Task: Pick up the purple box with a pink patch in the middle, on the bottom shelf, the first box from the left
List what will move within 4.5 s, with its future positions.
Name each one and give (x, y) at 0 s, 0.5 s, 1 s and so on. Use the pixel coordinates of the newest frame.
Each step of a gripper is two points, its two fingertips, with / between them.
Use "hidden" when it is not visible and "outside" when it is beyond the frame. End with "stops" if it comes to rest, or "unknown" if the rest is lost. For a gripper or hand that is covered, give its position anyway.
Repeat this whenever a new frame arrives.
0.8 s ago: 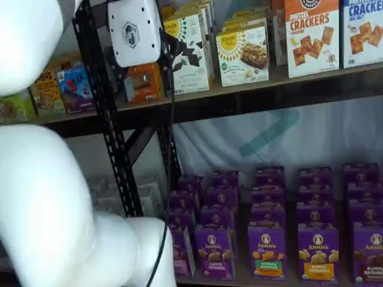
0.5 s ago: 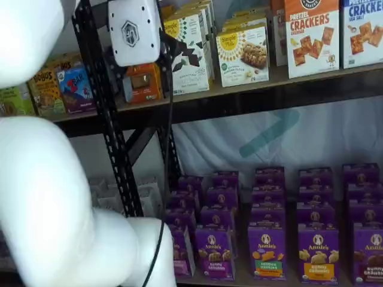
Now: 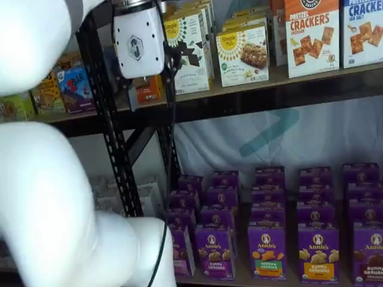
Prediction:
gripper: (136, 106)/(169, 103) (145, 135)/(177, 131) (149, 161)/(178, 159) (156, 190)/(183, 188) (158, 208)/(184, 203) (154, 217)/(178, 215) (147, 224)/(172, 225) (145, 230)/(169, 231) (143, 234)/(166, 234) (149, 230)/(171, 230)

